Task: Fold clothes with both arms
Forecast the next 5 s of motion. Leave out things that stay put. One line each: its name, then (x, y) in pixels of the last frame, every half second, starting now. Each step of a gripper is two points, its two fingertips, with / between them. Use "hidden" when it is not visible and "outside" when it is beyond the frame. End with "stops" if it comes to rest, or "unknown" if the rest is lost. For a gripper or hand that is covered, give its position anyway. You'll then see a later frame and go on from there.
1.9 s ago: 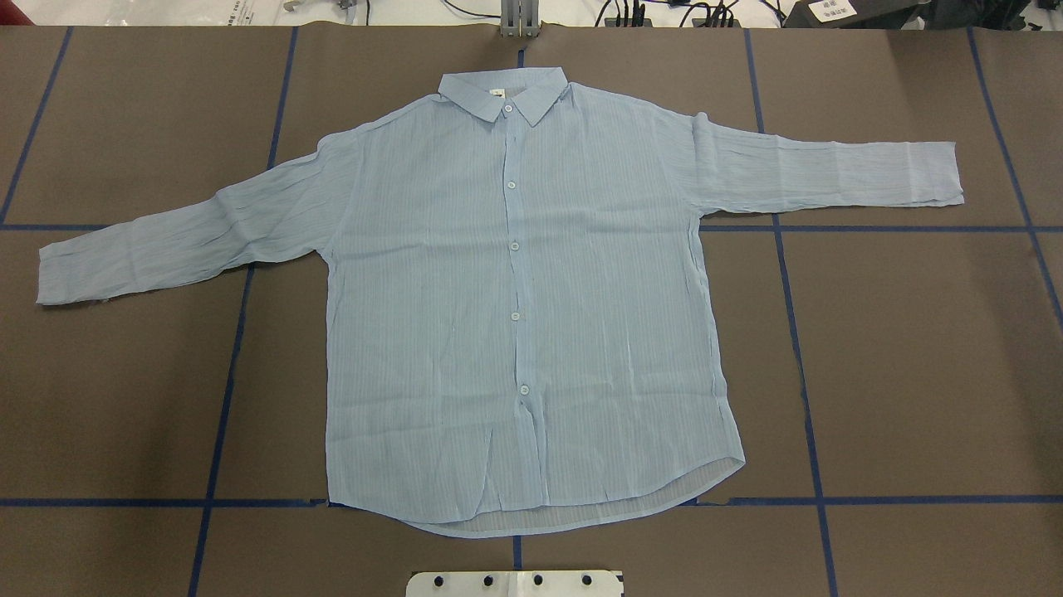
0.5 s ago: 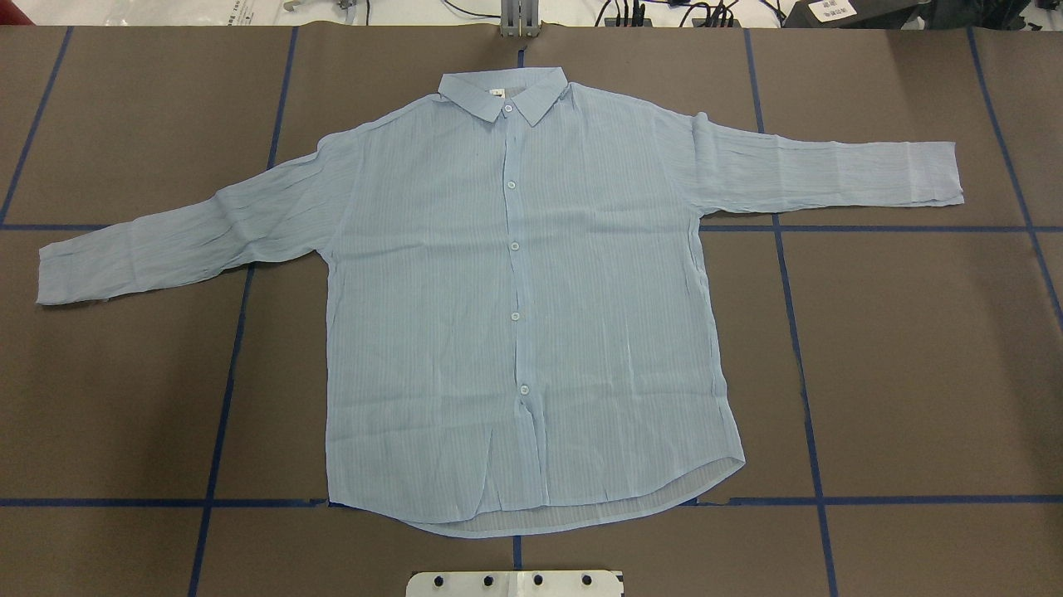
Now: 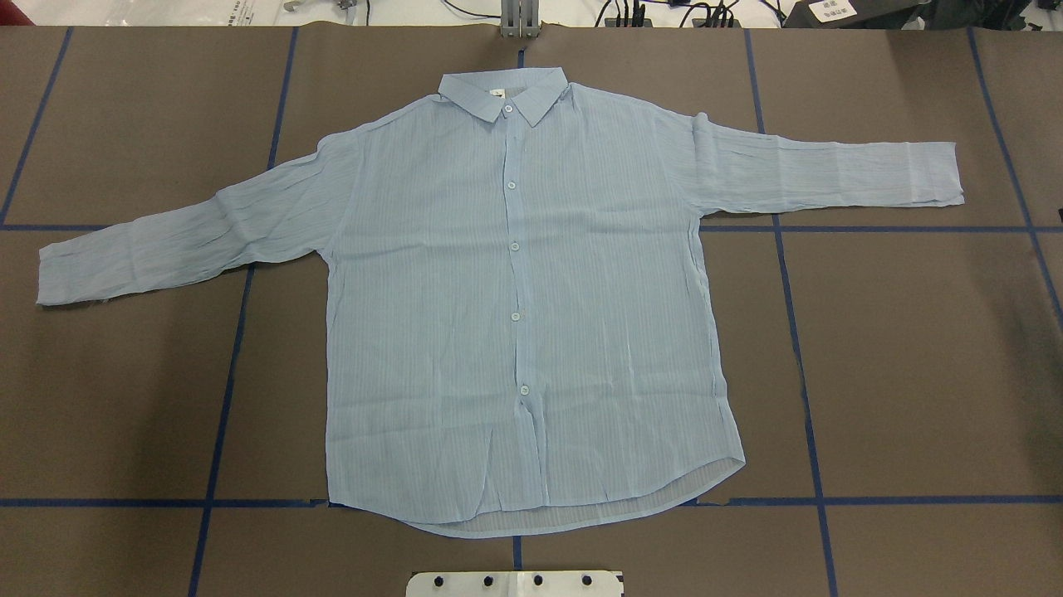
robot's right gripper: (1046, 211)/outside (973, 184)/(1023, 172) (952, 187)/(1001, 174) (954, 189)/(1002, 179) (954, 194)/(998, 185) (939, 187)/(971, 181) (939, 191)/(970, 185) (945, 195)/(971, 191) (958, 182)/(959, 182) (929, 134)/(930, 134) (786, 125)/(786, 125)

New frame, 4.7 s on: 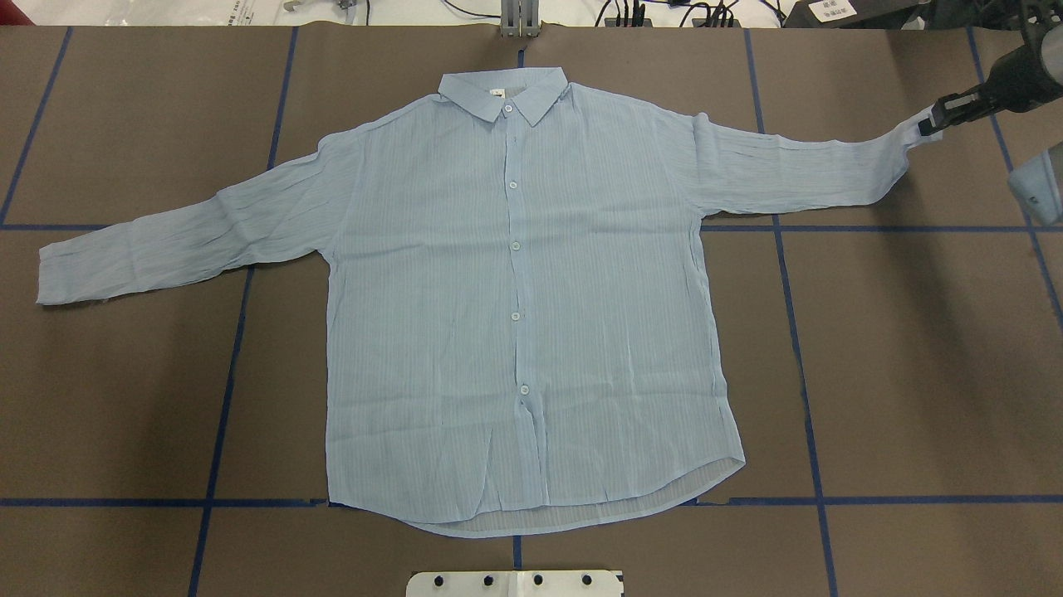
light blue shirt: (513, 290) (500, 295) (488, 300) stops
robot's left gripper: outside outside outside outside outside outside outside outside outside/(34, 263) outside/(51, 280) (20, 303)/(65, 294)
robot's right gripper: (896, 127)/(897, 127) (717, 120)/(718, 120) (535, 110)/(536, 110) (450, 138)/(451, 138) (433, 176)/(437, 176) (377, 183)/(432, 178) (417, 165)/(478, 160) (553, 140)/(614, 135) (679, 136)/(744, 124) (720, 161)/(784, 148) (723, 162)/(787, 149)

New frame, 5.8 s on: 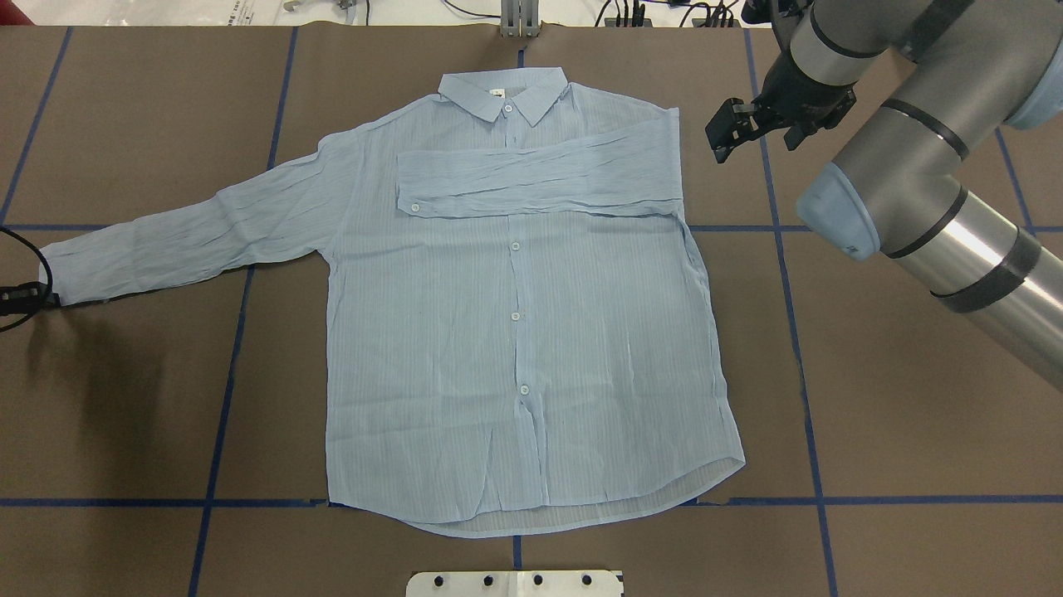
light blue shirt: (487, 303) (489, 303) (491, 303) (498, 303) (507, 305) (515, 307) (520, 309) stops
robot's left gripper: (32, 307)/(59, 301) (38, 306)/(57, 302) (61, 296)/(61, 296) (145, 230)/(145, 230) (268, 148)/(268, 148) (433, 125)/(433, 125) (537, 130)/(537, 130) (561, 156)/(562, 155) (589, 193)/(590, 193) (593, 200)/(593, 199) (648, 262)/(663, 252)
robot's right gripper: (720, 159)/(785, 147) (721, 158)/(786, 146) (727, 162)/(792, 149) (772, 186)/(837, 175) (805, 209)/(870, 196) (823, 225)/(889, 210) stops

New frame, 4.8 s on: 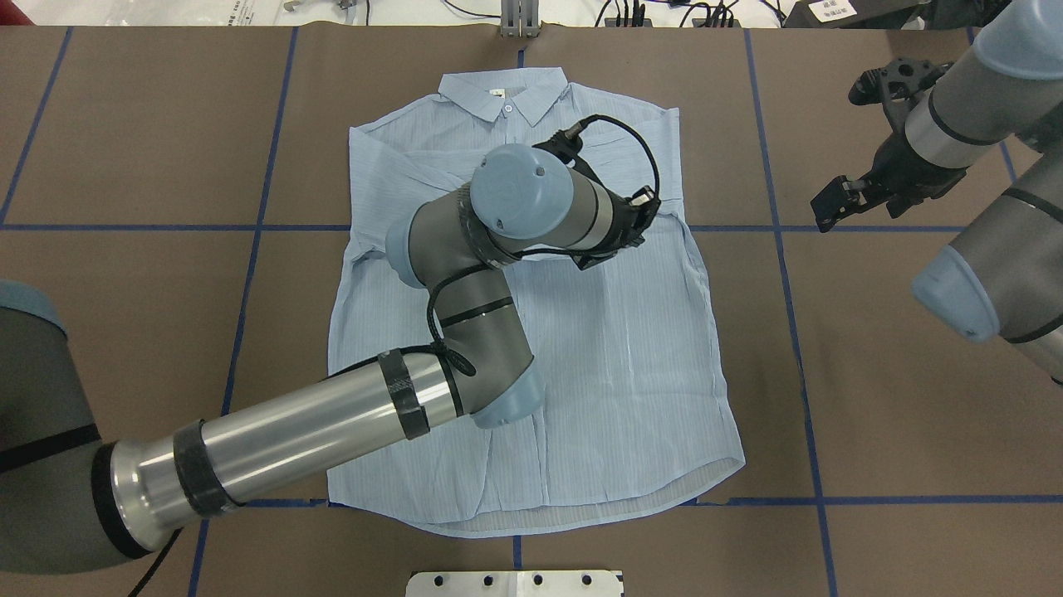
robot's left gripper: (635, 238)/(638, 236) (620, 281)/(661, 257) (542, 266)/(595, 233) (434, 275)/(494, 250) (392, 284)/(456, 260) (390, 284)/(453, 260) (385, 288)/(448, 265) stops
robot's right gripper: (823, 227)/(888, 213) (821, 226)/(886, 212) (808, 226)/(872, 215) (730, 276)/(795, 273) (700, 408)/(767, 406) (735, 447)/(799, 443) (711, 449)/(772, 444) (709, 450)/(764, 445) (715, 450)/(757, 446) (724, 450)/(749, 447) (727, 449)/(748, 447)

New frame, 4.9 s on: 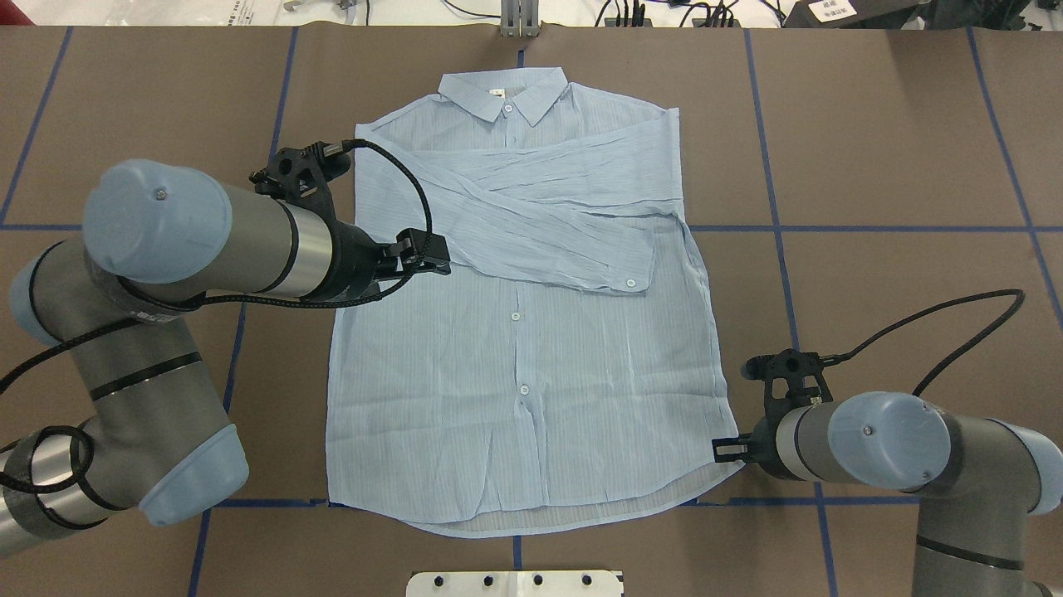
robot's left gripper: (383, 289)/(445, 266) (382, 289)/(445, 265) (380, 288)/(442, 264) (343, 327)/(404, 307) (306, 422)/(368, 409) (303, 479)/(365, 467) (306, 482)/(361, 471) (307, 470)/(359, 460) (321, 465)/(371, 456) (320, 468)/(370, 459) (319, 473)/(367, 464)
robot's right gripper: (727, 449)/(748, 447) (737, 449)/(743, 448) (733, 447)/(733, 447) (726, 444)/(726, 444) (715, 440)/(715, 440) (710, 437)/(710, 437) (711, 430)/(711, 430) stops

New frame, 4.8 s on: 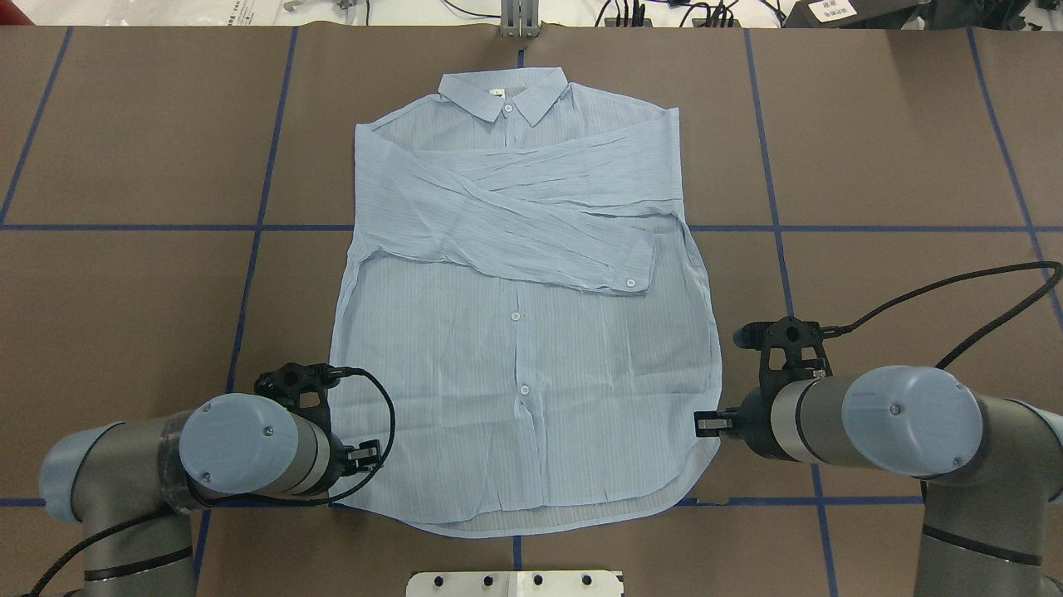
light blue shirt: (522, 313) (522, 313) (522, 313) (522, 313) (522, 313) (521, 312) (521, 307) (520, 303) (520, 293) (521, 289) (523, 275)
robot's left gripper: (320, 472)/(368, 463) (320, 473)/(366, 464) (322, 472)/(363, 465) (323, 473)/(360, 466) (337, 471)/(348, 469) (345, 467)/(346, 467) (338, 448)/(339, 448) (335, 440)/(336, 440) (334, 441)/(334, 441) (336, 436)/(337, 436) (331, 411)/(332, 411)
robot's right gripper: (713, 423)/(713, 423) (714, 422)/(714, 422) (715, 420)/(715, 420) (717, 419)/(717, 419) (719, 418)/(719, 418) (721, 412)/(721, 412) (724, 406)/(724, 406) (736, 393)/(736, 393) (744, 383)/(744, 383) (748, 374)/(748, 374) (758, 351)/(758, 351)

